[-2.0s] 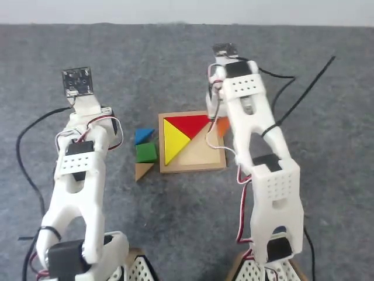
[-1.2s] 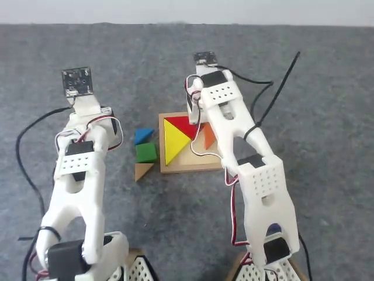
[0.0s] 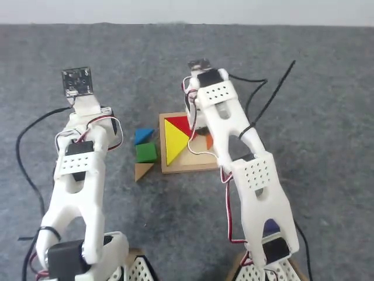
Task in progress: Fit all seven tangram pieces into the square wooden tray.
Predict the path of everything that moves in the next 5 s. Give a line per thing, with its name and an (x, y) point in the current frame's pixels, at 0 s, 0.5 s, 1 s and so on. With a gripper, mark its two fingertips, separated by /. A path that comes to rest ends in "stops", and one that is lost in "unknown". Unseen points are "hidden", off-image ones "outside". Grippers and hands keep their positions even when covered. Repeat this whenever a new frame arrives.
purple triangle: (268, 220) (268, 220) (268, 220) (268, 220) (268, 220) (268, 220) (268, 220) (268, 220) (269, 218) (270, 206) (271, 197)
right gripper: (201, 133)/(210, 131) (226, 137)/(235, 134) (255, 150)/(264, 146) (266, 211)/(268, 202) (268, 207)/(271, 199) (270, 204)/(275, 197) (274, 214)/(280, 207) (278, 228)/(283, 220) (276, 224)/(281, 215) (279, 215)/(284, 207) (280, 210)/(285, 203)

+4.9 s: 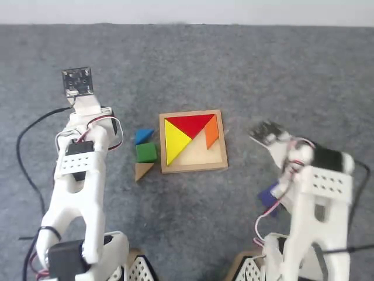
purple triangle: (271, 197) (271, 197) (271, 197) (271, 192) (257, 186) (249, 179) (249, 179) (249, 179) hidden hidden (250, 181)
left gripper: (97, 145)/(103, 144) (97, 145)/(103, 144) (97, 145)/(103, 144) (97, 145)/(103, 144) (97, 145)/(103, 144) (97, 145)/(103, 144) (105, 144)/(111, 143) (106, 149)/(111, 149) (98, 159)/(104, 159) stops
right gripper: (281, 208)/(287, 201) (274, 213)/(281, 206) (271, 198)/(278, 192) (283, 201)/(289, 195) (268, 198)/(275, 191) (272, 176)/(279, 170) (270, 179)/(277, 173) (262, 187)/(266, 180) (250, 194)/(252, 185) stops

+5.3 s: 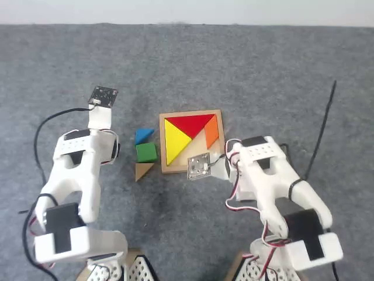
right gripper: (247, 193)/(245, 183) (245, 187)/(248, 178) (264, 181)/(268, 172) (277, 176)/(282, 167) (267, 179)/(270, 167) (262, 181)/(265, 167) (262, 181)/(265, 166) (258, 183)/(261, 164) (260, 177)/(264, 160) (263, 167)/(269, 152) (259, 173)/(264, 157)

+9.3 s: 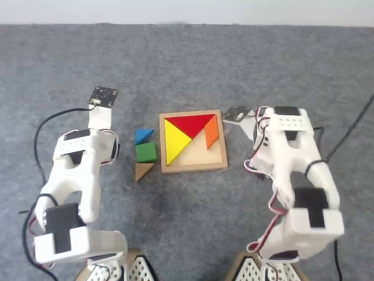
purple triangle: (261, 168) (256, 167) (252, 166) hidden hidden hidden (250, 162) (250, 163) (249, 165) hidden hidden
right gripper: (261, 177)/(268, 161) (261, 175)/(268, 159) (262, 173)/(268, 158) (250, 172)/(255, 156) (248, 171)/(253, 154) (249, 169)/(253, 153) (249, 167)/(253, 152) (249, 169)/(254, 152) (249, 170)/(254, 153) (247, 178)/(252, 157) (249, 170)/(253, 152)

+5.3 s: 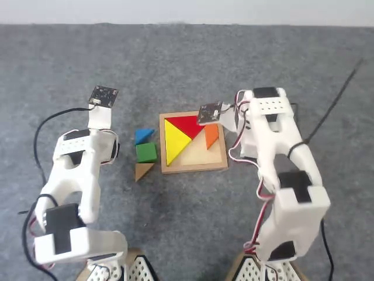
purple triangle: hidden (255, 167) (257, 173) (254, 177) (252, 181) (250, 184) (248, 184) (247, 180) (247, 173) stops
right gripper: (251, 165)/(254, 149) (253, 160)/(257, 146) (255, 166)/(259, 152) (256, 176)/(260, 160) (257, 185)/(261, 169) (255, 194)/(259, 177) (251, 191)/(255, 174) (245, 188)/(249, 171) (246, 180)/(250, 164) (248, 181)/(252, 165) (252, 183)/(256, 167)

